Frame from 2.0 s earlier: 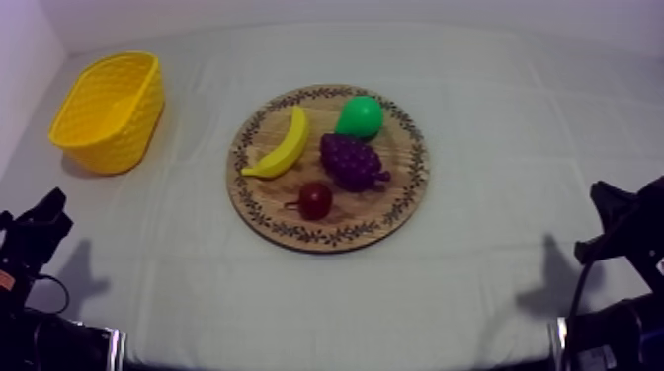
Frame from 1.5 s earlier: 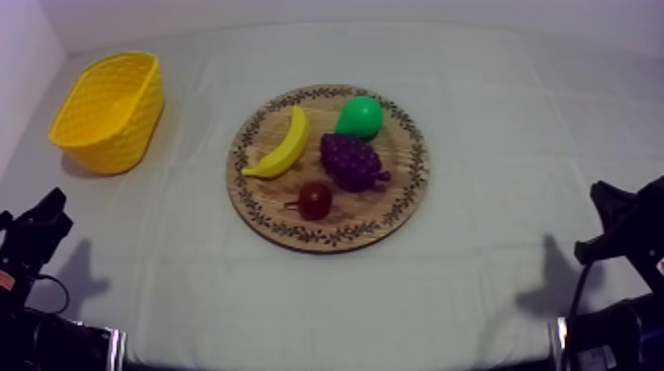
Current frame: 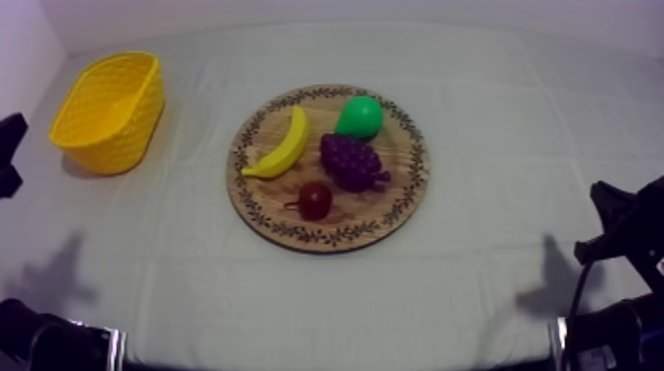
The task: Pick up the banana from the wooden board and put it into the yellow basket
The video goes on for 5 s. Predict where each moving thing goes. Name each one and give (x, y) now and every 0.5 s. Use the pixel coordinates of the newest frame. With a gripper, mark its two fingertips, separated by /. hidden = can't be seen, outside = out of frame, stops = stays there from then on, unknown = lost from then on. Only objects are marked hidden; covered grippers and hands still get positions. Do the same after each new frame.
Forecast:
yellow banana: (284, 148) (284, 148) (284, 148) (284, 148) (284, 148) (284, 148) (284, 148) (284, 148) (285, 149) (286, 149) (275, 127)
robot's left gripper: (24, 121)/(24, 121) (42, 29)/(43, 29) (168, 6)/(168, 6) (267, 48)/(267, 48) (288, 108)/(290, 109) (254, 103)/(314, 123) (251, 105)/(314, 123) (268, 124)/(327, 142) (272, 141)/(325, 158) (287, 149)/(311, 156) (279, 122)/(303, 127)

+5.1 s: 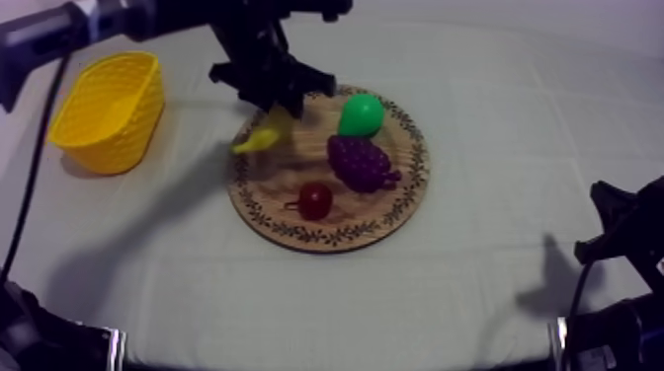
yellow banana: (273, 122) (202, 30) (103, 8) (84, 68) (111, 97) hidden hidden hidden hidden hidden hidden
robot's left gripper: (272, 111)/(297, 116) (197, 13)/(225, 11) outside (81, 59)/(105, 53) (68, 70)/(117, 58) (40, 49)/(75, 37) (2, 65)/(5, 63) (23, 149)/(24, 149) (56, 189)/(56, 189) (75, 196)/(75, 196) (75, 196)/(75, 196)

